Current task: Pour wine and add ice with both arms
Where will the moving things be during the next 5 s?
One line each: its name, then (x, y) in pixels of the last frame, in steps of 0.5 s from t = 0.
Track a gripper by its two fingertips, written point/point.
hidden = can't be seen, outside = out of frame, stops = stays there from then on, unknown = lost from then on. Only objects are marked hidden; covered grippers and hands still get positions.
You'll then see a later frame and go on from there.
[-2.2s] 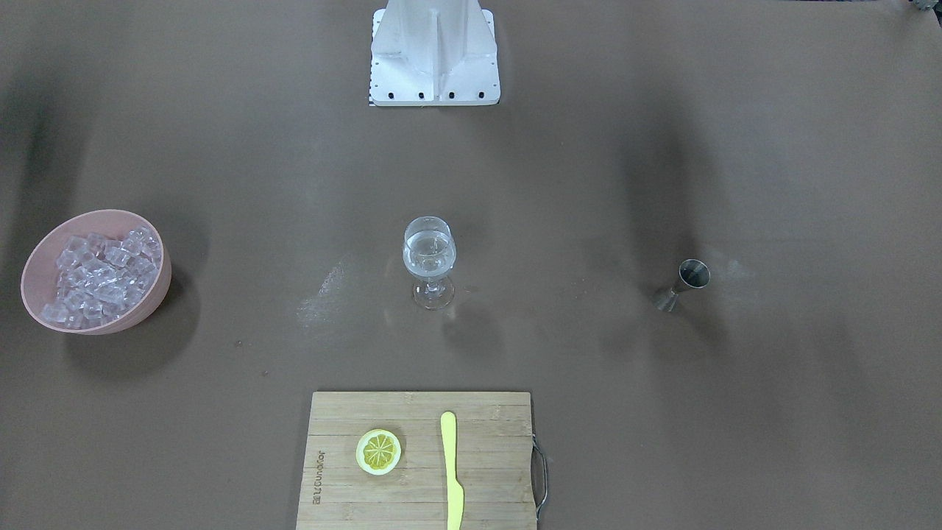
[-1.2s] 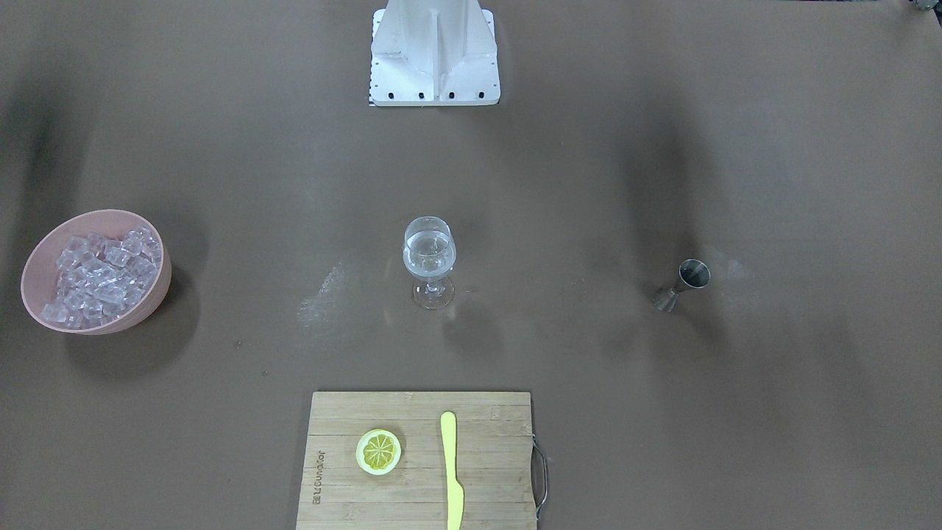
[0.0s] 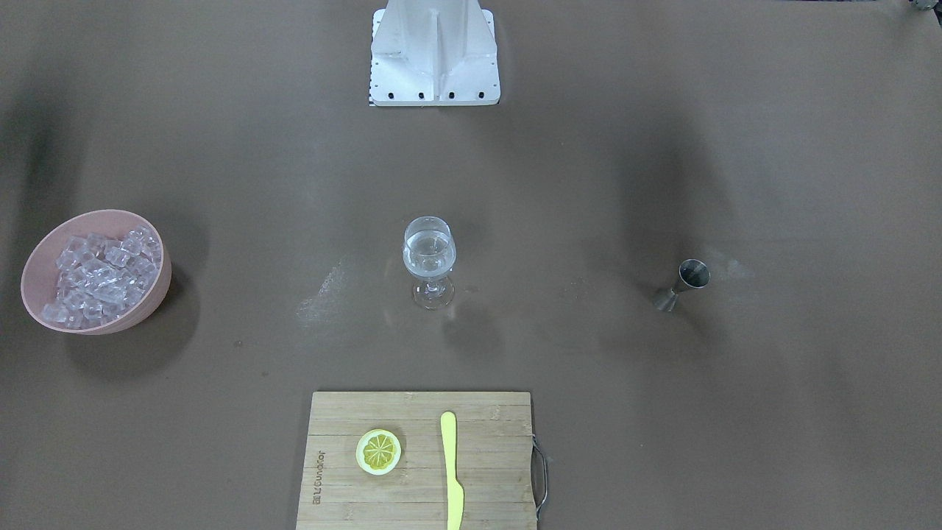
robot's left gripper: outside outside outside (901, 271)/(835, 255) (764, 258)/(703, 255) (748, 248)/(691, 259) (741, 257)/(691, 273) (733, 269)/(685, 285) (728, 273)/(680, 289) (725, 278)/(677, 295) (712, 289)/(665, 306)

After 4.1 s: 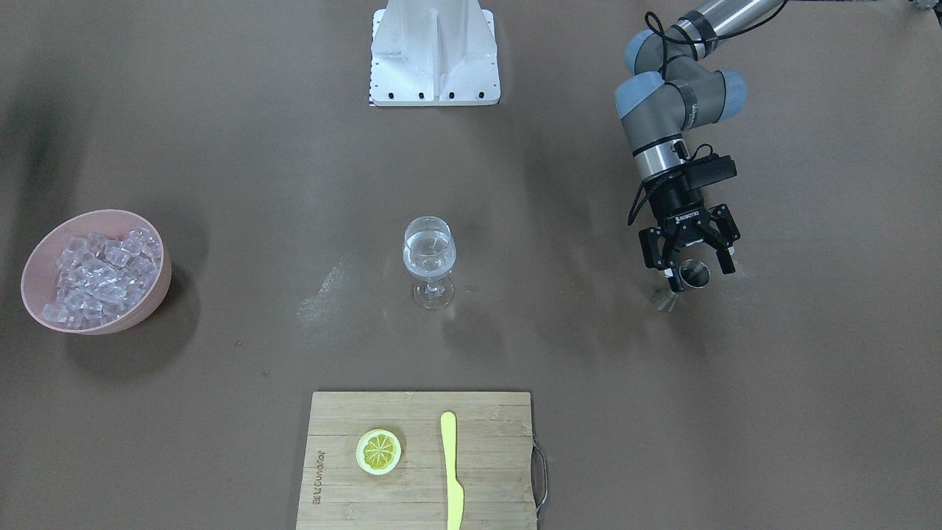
steel jigger: (683, 286) (683, 286) (683, 286) (683, 286) (683, 286) (683, 286) (684, 284) (686, 283) (656, 263) (622, 241) (582, 215)
robot's left gripper: (728, 273)/(680, 290) (721, 281)/(674, 298) (712, 290)/(665, 306) (708, 293)/(669, 306) (701, 298)/(676, 306) (699, 297)/(675, 305) (696, 297)/(675, 304) (691, 297)/(681, 301) (668, 285)/(656, 287) (624, 263)/(611, 262) (577, 239)/(564, 234)

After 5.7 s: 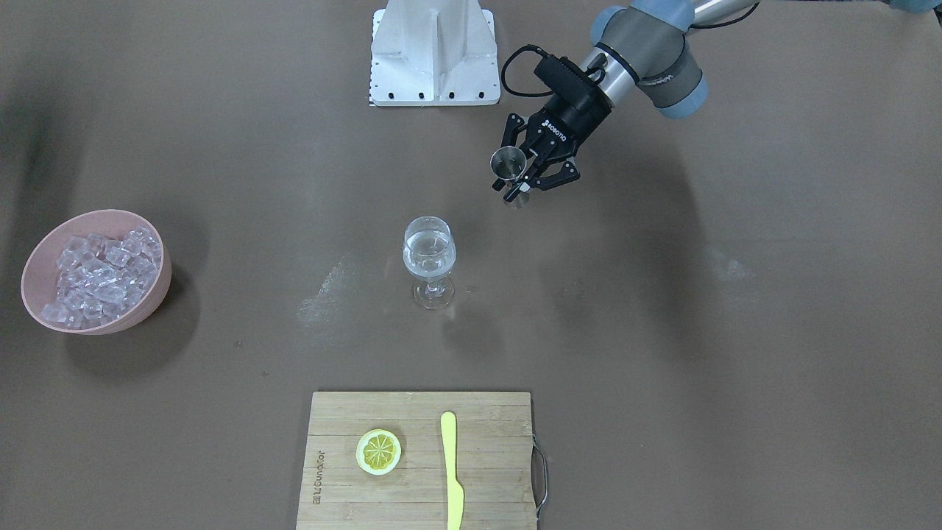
steel jigger: (511, 172) (505, 183) (499, 193) (493, 203) (487, 203) (481, 203) (477, 204) (479, 207) stops
robot's left gripper: (505, 199)/(496, 190) (513, 208)/(504, 200) (511, 222)/(503, 213) (495, 225)/(487, 215) (481, 222)/(473, 213) (482, 224)/(474, 215) (481, 222)/(474, 213) (482, 224)/(475, 215) (488, 228)/(481, 220) stops

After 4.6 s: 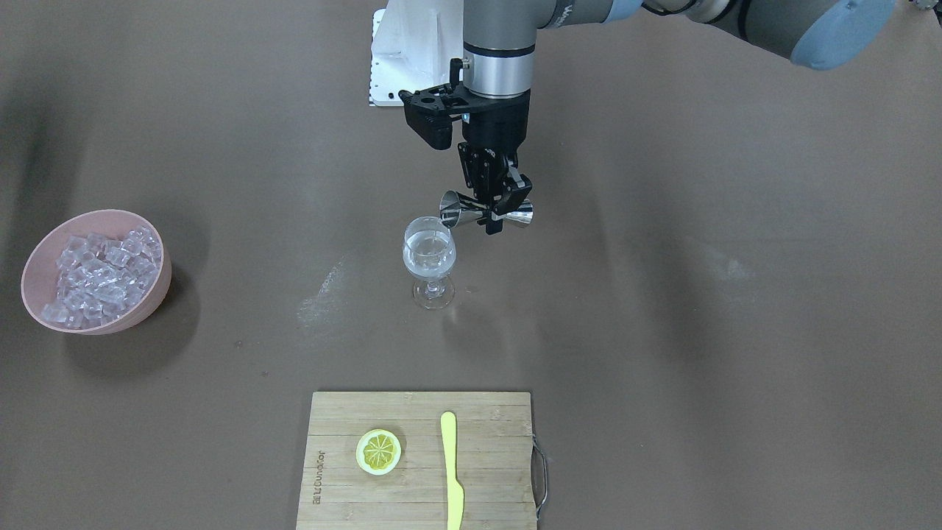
steel jigger: (484, 212) (483, 210) (482, 209) (481, 206) (480, 202) (477, 200) (472, 198) (462, 194) (449, 190) (488, 197) (535, 204)
robot's left gripper: (493, 230)/(486, 223) (494, 230)/(487, 223) (492, 229)/(487, 223) (491, 227)/(487, 221) (491, 223)/(488, 217) (489, 220)/(486, 215) (484, 219)/(482, 214) (471, 215)/(468, 210) (458, 212)/(451, 205) (498, 217)/(488, 209) (542, 219)/(530, 212)

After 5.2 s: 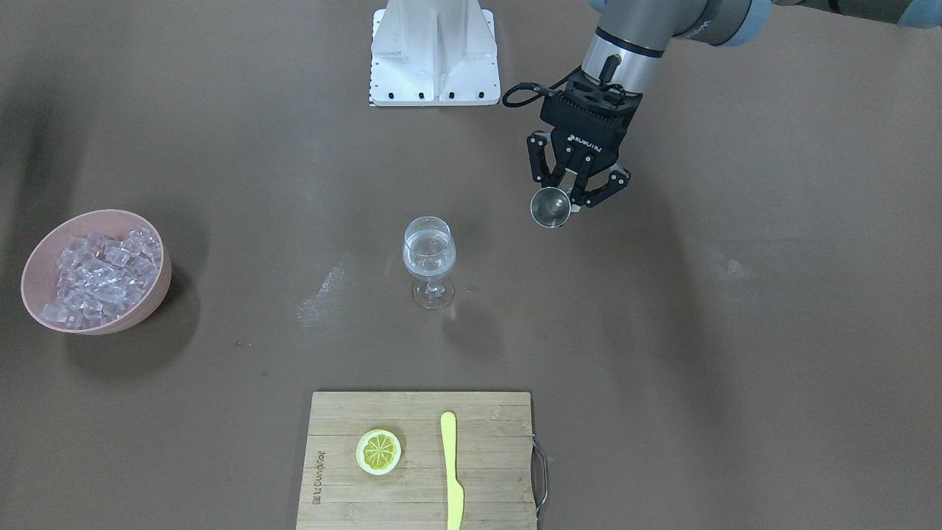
steel jigger: (555, 206) (597, 226) (639, 247) (672, 263) (699, 276) (724, 288) (723, 286) (722, 285) (721, 284) (715, 286) (712, 287)
robot's left gripper: (557, 222)/(544, 215) (589, 238)/(575, 234) (632, 268)/(620, 269) (676, 277)/(664, 281) (706, 291)/(695, 296) (728, 302)/(718, 308) (725, 302)/(716, 307) (724, 299)/(714, 304) (726, 299)/(716, 304) (725, 298)/(713, 304) (737, 284)/(695, 304)

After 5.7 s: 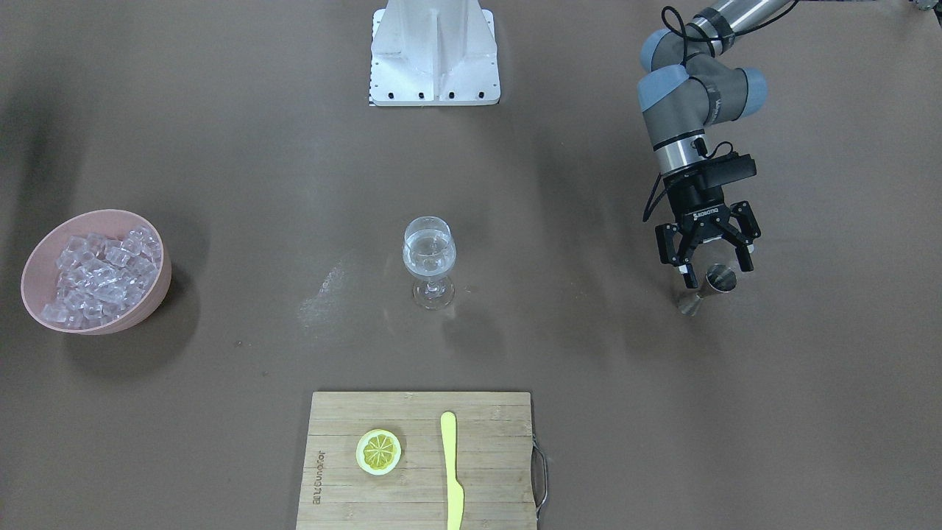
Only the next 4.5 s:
robot's left gripper: (745, 272)/(694, 287) (755, 257)/(697, 267) (758, 263)/(696, 265) (844, 252)/(772, 247) outside/(899, 220) outside outside outside outside outside
robot's right gripper: outside outside outside outside outside outside outside (46, 226)/outside (89, 241)/(20, 242) (103, 264)/(38, 268)

